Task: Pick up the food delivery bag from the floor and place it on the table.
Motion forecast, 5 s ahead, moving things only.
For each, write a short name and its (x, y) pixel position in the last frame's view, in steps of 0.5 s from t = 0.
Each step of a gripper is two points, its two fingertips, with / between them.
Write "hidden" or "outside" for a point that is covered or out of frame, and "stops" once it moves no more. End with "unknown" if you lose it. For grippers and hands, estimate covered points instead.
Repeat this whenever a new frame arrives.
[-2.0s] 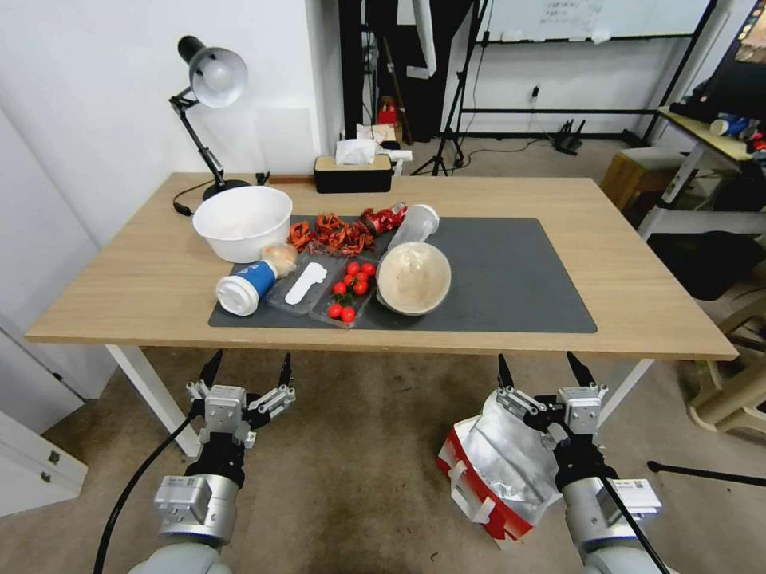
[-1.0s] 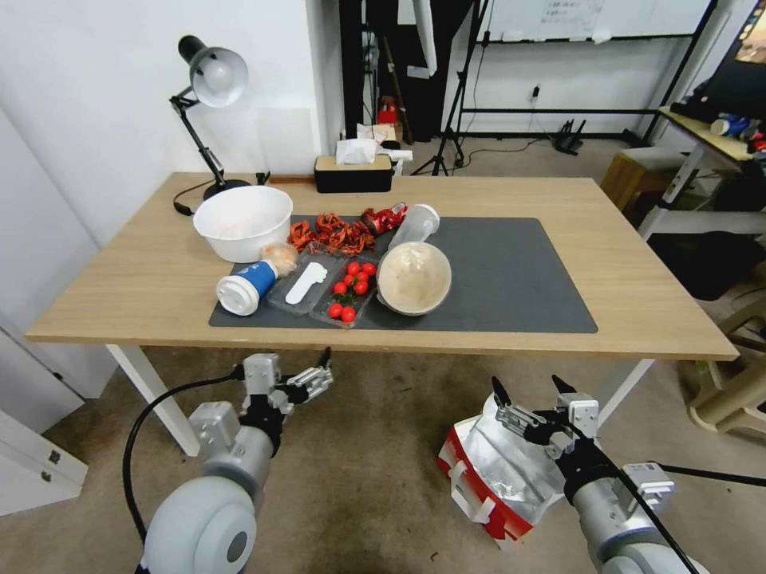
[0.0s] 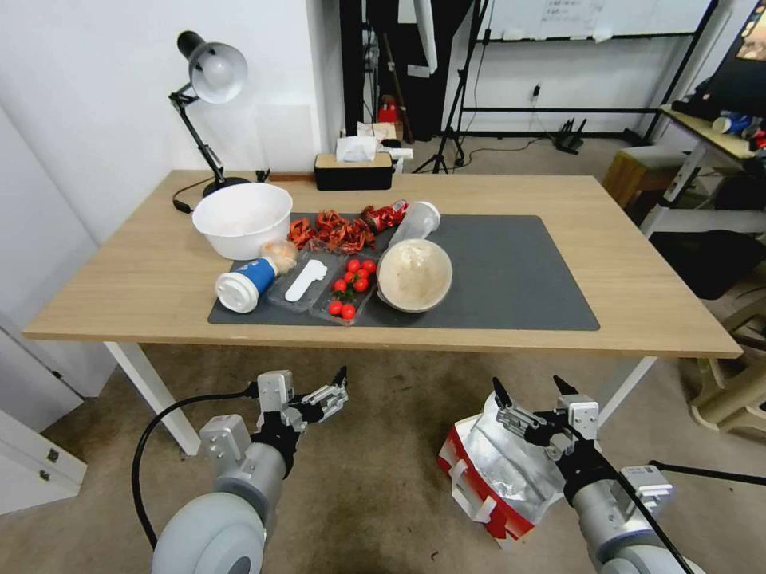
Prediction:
red and white delivery bag: (505, 464) (506, 463) (509, 460) (511, 458) (514, 455) (516, 453) (519, 450) (522, 447) (525, 444) (528, 441) (531, 438)
robot's left gripper: (294, 376)/(346, 368) (294, 381)/(346, 373) (279, 378)/(332, 373) stops

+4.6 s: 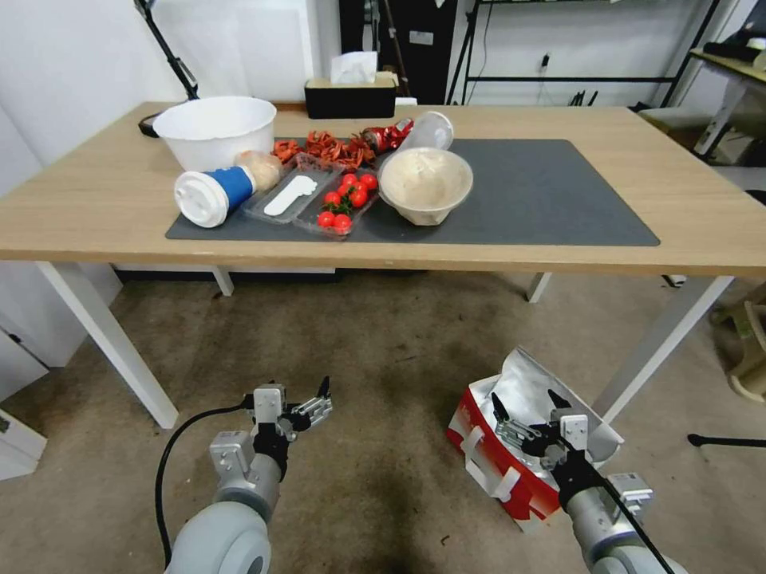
red and white delivery bag: (529, 440) (531, 437) (534, 433) (537, 429) (541, 424) (544, 420) (548, 416) (550, 412) stops
robot's left gripper: (277, 382)/(329, 377) (276, 382)/(329, 377) (276, 381)/(329, 376) (277, 378)/(329, 374) (277, 379)/(329, 374) (277, 378)/(330, 374) (279, 377)/(332, 373) (281, 377)/(333, 373) (281, 378)/(333, 374) (289, 365)/(340, 365) (286, 366)/(337, 366)
robot's right gripper: (549, 392)/(494, 395) (549, 392)/(494, 394) (549, 392)/(495, 395) (550, 392)/(495, 394) (550, 393)/(495, 395) (551, 392)/(496, 395) (553, 392)/(497, 395) (555, 390)/(499, 394) (557, 387)/(500, 392) (594, 346)/(540, 362) (629, 336)/(590, 360)

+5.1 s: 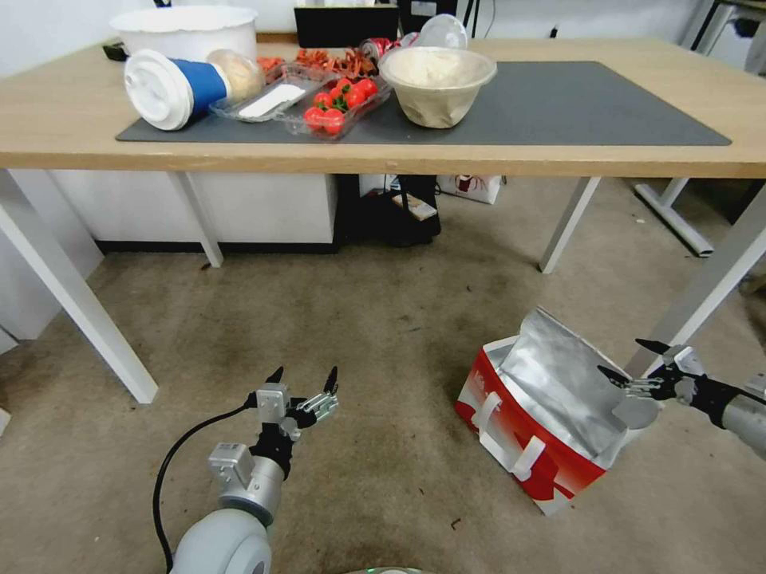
red and white delivery bag: (552, 410) (552, 410) (551, 411) (551, 411) (553, 407) (546, 409) (526, 421) (517, 449) (524, 475) (516, 481) (512, 484)
robot's left gripper: (285, 368)/(337, 368) (286, 372)/(338, 371) (285, 377)/(337, 376) (284, 374)/(336, 372) (282, 372)/(334, 370) (280, 371)/(332, 368) (279, 370)/(331, 367) (274, 368)/(326, 364) (270, 365)/(323, 360) stops
robot's right gripper: (637, 342)/(600, 368) (631, 363)/(599, 387) (611, 376)/(586, 394) (608, 383)/(600, 388) (606, 383)/(606, 383) (603, 377)/(603, 377) (578, 364)/(578, 364) (545, 369)/(545, 369) (541, 377)/(541, 377) (535, 386)/(535, 387) (529, 394)/(529, 394)

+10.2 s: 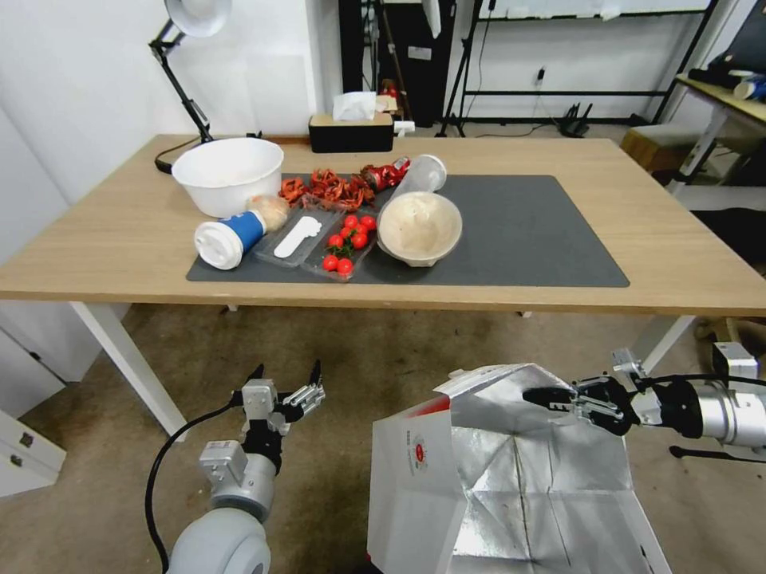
red and white delivery bag: (509, 487) (509, 487) (509, 487) (509, 487) (509, 487) (508, 487) (507, 488) (507, 489) (510, 488) (523, 480) (541, 456)
robot's right gripper: (528, 398)/(528, 398) (528, 398)/(528, 398) (528, 398)/(528, 398) (527, 398)/(527, 399) (527, 400)/(527, 400) (526, 399)/(526, 399) (526, 399)/(526, 399) (526, 400)/(526, 400) (525, 401)/(525, 401) (539, 387)/(539, 387) (558, 355)/(558, 355)

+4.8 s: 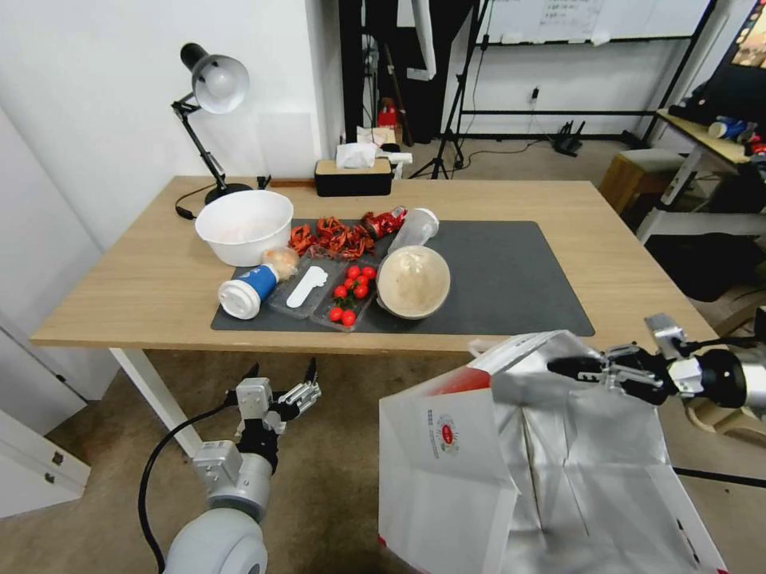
red and white delivery bag: (537, 471) (547, 433) (556, 335) (561, 198) (593, 163) (587, 183) (574, 212) (570, 224) (571, 223) (569, 228) (567, 232)
robot's right gripper: (552, 370)/(552, 370) (572, 327)/(572, 327) (608, 254)/(608, 255) (658, 133)/(658, 133) (696, 106)/(696, 106) (688, 155)/(688, 155) (660, 201)/(660, 201) (652, 209)/(652, 209) (657, 210)/(657, 209) (657, 213)/(648, 195) (665, 219)/(641, 180)

